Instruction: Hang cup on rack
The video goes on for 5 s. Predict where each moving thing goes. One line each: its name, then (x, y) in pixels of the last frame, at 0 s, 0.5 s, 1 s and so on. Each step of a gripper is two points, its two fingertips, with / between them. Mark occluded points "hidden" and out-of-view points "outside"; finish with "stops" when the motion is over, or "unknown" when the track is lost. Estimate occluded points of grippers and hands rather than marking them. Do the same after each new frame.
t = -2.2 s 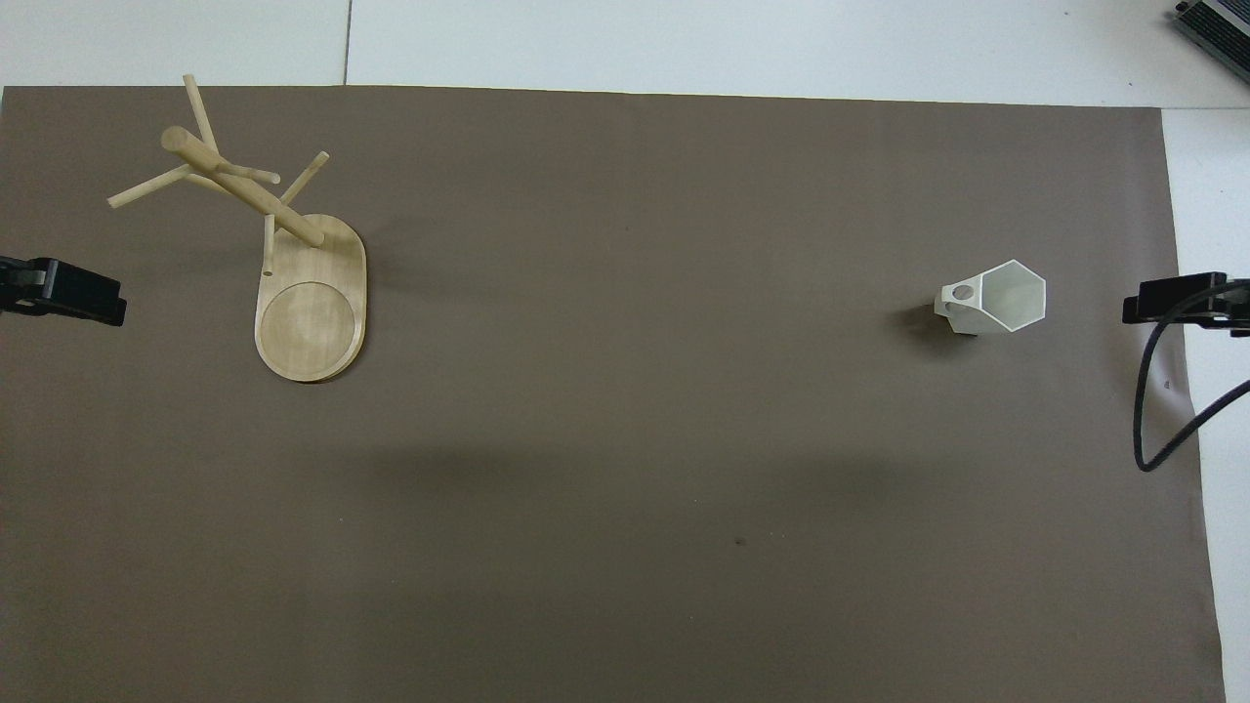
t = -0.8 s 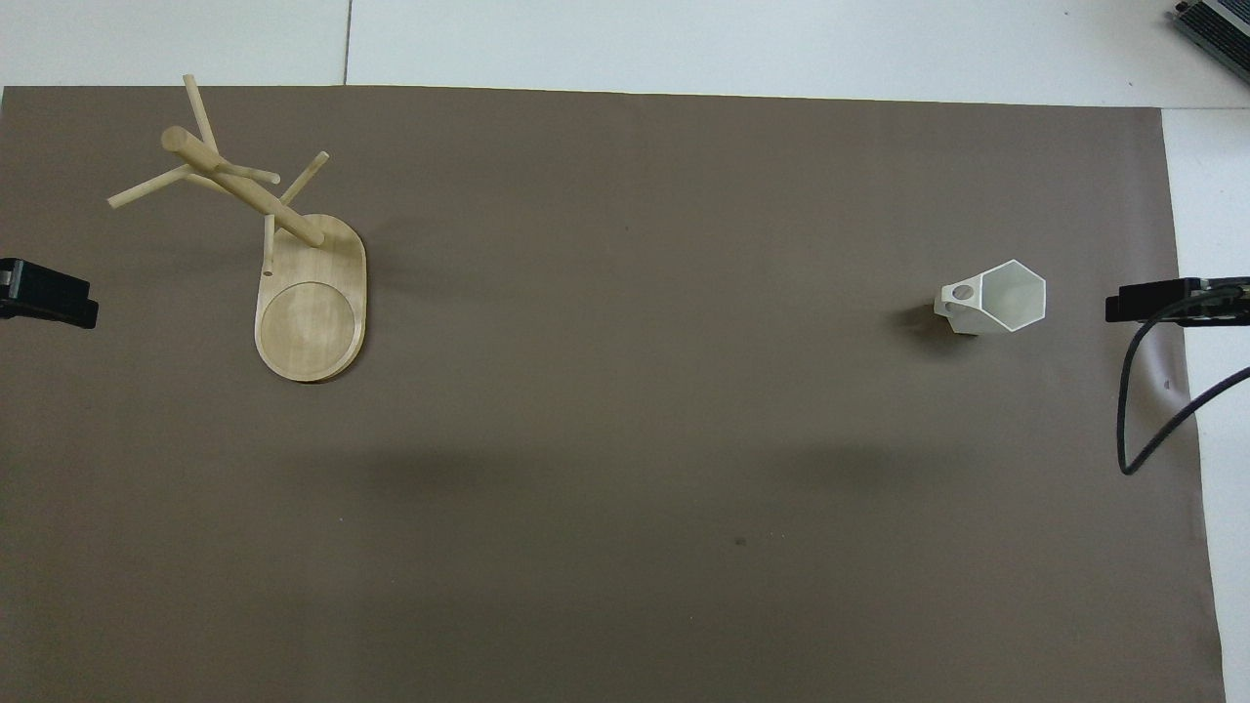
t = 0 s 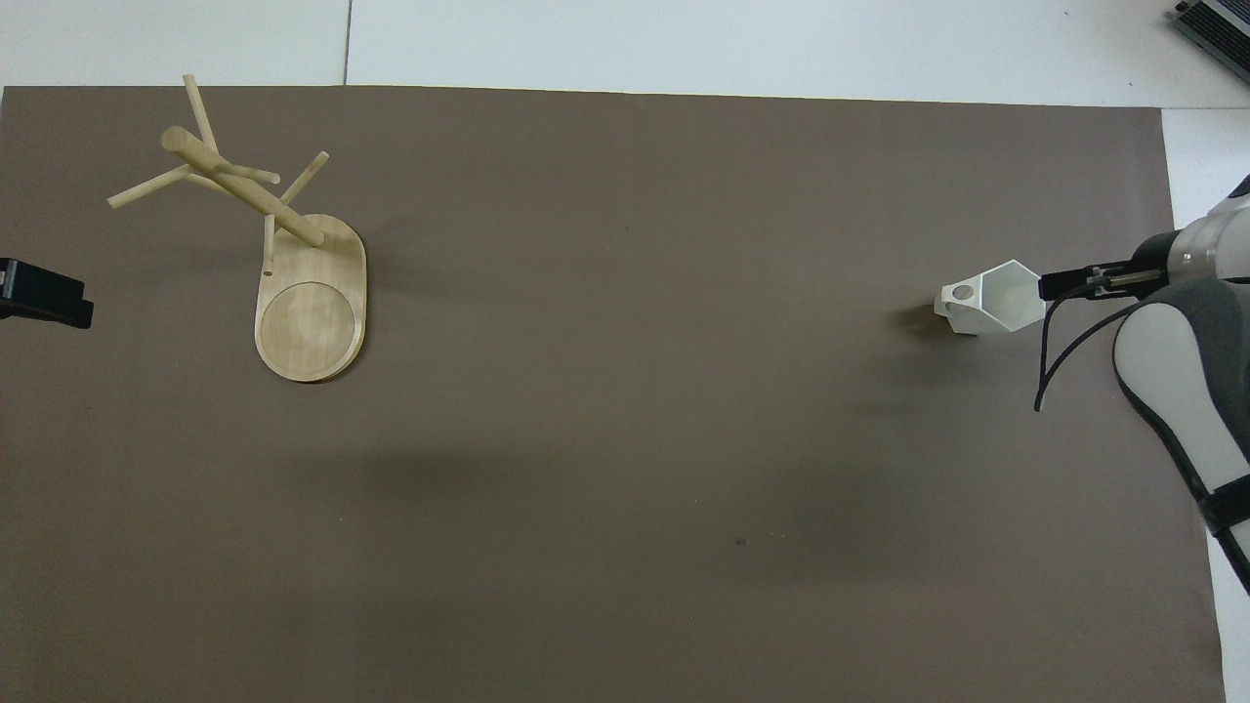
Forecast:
white hexagonal cup: (994, 299) (994, 299) (994, 299) (996, 299) (998, 302) (965, 293) (871, 255) (728, 219) (592, 211) (483, 243) (435, 268)
robot's left gripper: (75, 313)/outside (75, 313)/outside (75, 313)/outside (75, 313)/outside (75, 313)/outside (75, 313)/outside (75, 313)/outside (75, 313)/outside (64, 314)/outside (93, 302)/outside (112, 284)/(6, 309)
robot's right gripper: (1121, 279)/(1043, 287) (1086, 290)/(1013, 298) (1070, 301)/(1006, 306) (1066, 293)/(1019, 297) (1035, 295)/(1032, 296) (1010, 303)/(1007, 303) (910, 249)/(908, 249) (766, 214)/(765, 213) (641, 210)/(639, 209) (529, 246)/(527, 245) (488, 273)/(485, 272)

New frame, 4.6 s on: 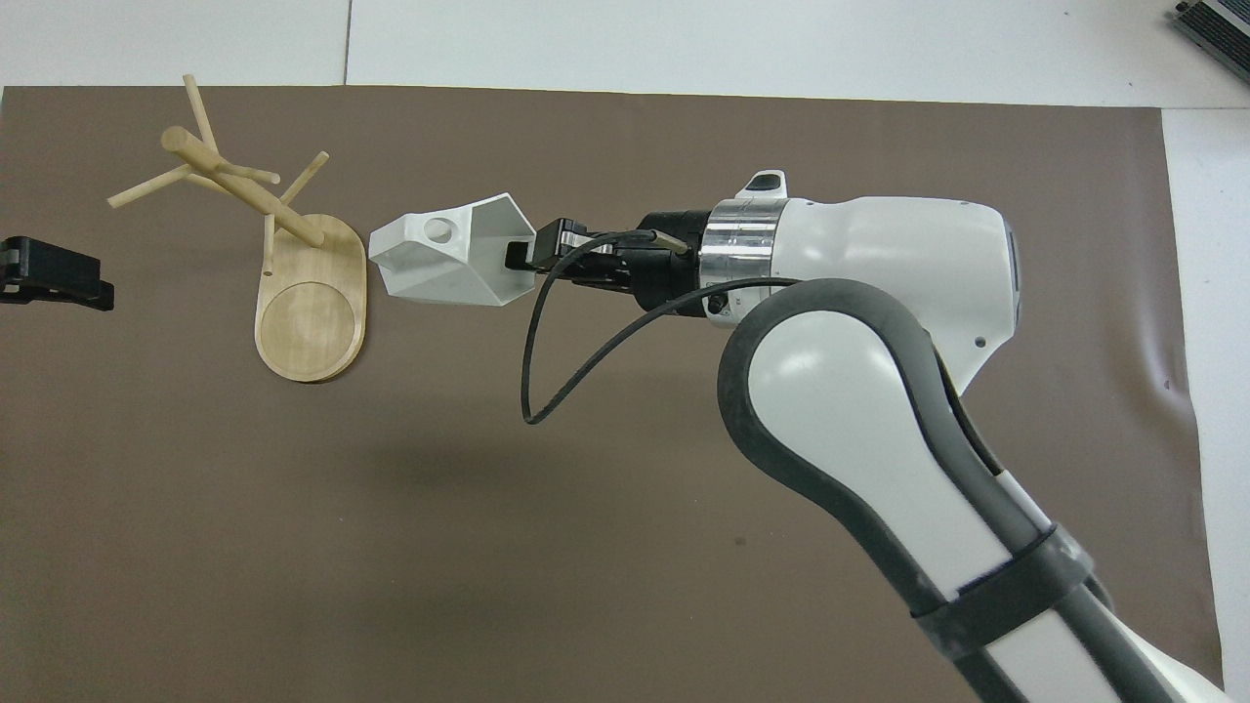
white hexagonal cup: (455, 252) (428, 273) stops
robot's left gripper: (97, 296)/outside (122, 282)/(18, 305) (143, 276)/(51, 247) (191, 299)/(132, 229) (247, 318)/(219, 224) (308, 342)/(296, 247) (363, 343)/(351, 249) (419, 347)/(408, 252) (428, 351)/(417, 256) (423, 332)/(414, 262) (420, 331)/(411, 261)
robot's right gripper: (512, 258)/(509, 257) (487, 276)/(485, 275) stops

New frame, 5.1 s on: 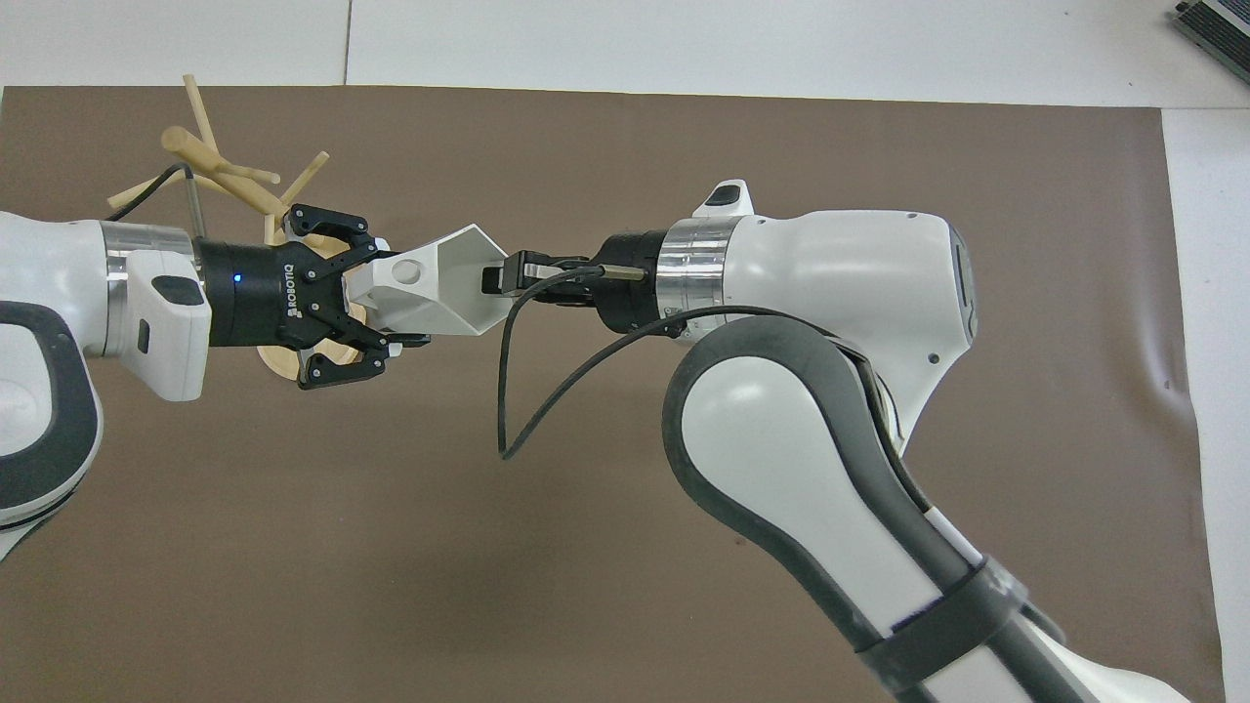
white hexagonal cup: (430, 281) (416, 279) (378, 257) (355, 236) (330, 207) (336, 197) (332, 196) (322, 191) (312, 187) (300, 183) (285, 182)
robot's left gripper: (420, 331)/(411, 261) (410, 331)/(399, 260) (355, 310)/(337, 243) (358, 293)/(326, 239) (349, 264)/(305, 226) (361, 252)/(315, 226) (360, 244)/(312, 225) (357, 238)/(309, 224) (352, 231)/(305, 225) (346, 223)/(300, 223) (332, 219)/(285, 223)
robot's right gripper: (494, 282)/(486, 280) (531, 285)/(469, 272) (558, 270)/(491, 252) (666, 225)/(594, 226) (820, 167)/(745, 173) (986, 175)/(903, 189) (1111, 238)/(1021, 245) (1133, 284)/(1038, 278) (1146, 304)/(1050, 293) (1166, 308)/(1070, 295) (1164, 309)/(1068, 297)

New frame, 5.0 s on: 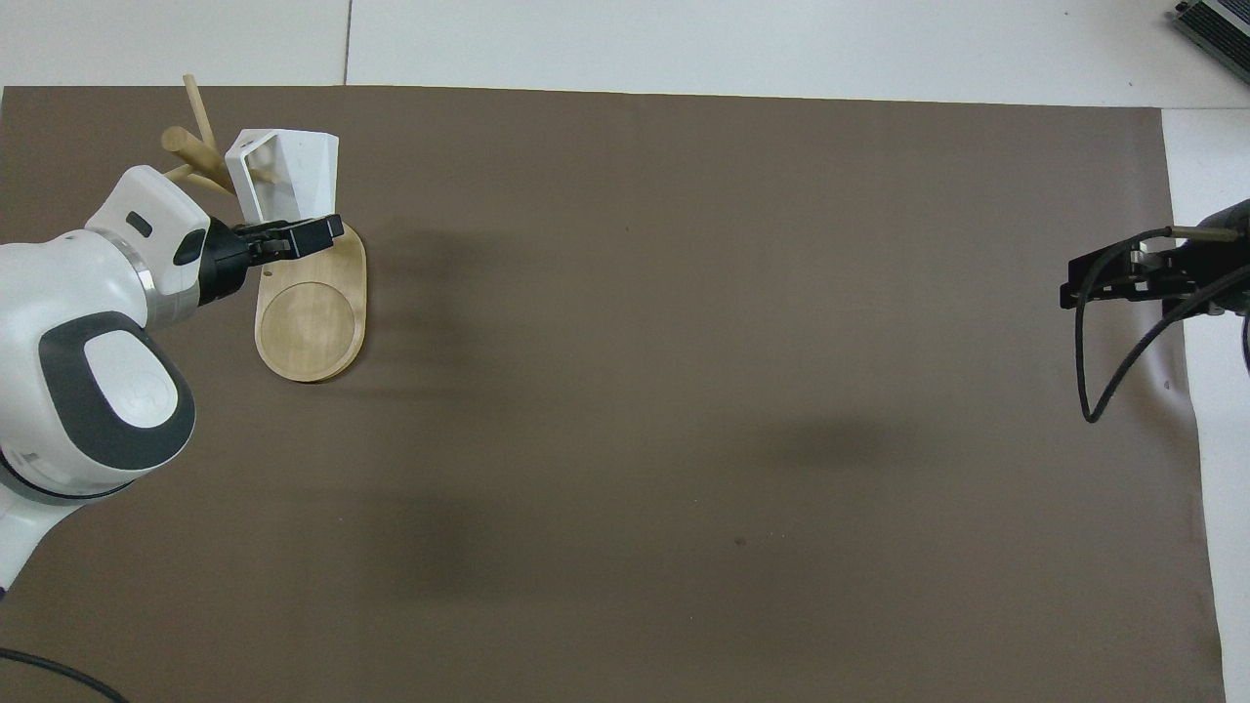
robot's left gripper: (332, 219)/(285, 223) (335, 218)/(291, 231) (337, 220)/(295, 237) (321, 214)/(279, 235) (322, 215)/(273, 236) (296, 205)/(230, 226) (230, 241)/(145, 249) (167, 291)/(65, 284) (139, 293)/(29, 283) stops
robot's right gripper: (1164, 309)/(1067, 296) (1183, 312)/(1086, 299) (1194, 314)/(1097, 302) (1201, 305)/(1103, 292) (1215, 299)/(1114, 287) (1217, 318)/(1114, 307) (1212, 338)/(1111, 326) (1222, 349)/(1122, 338) stops

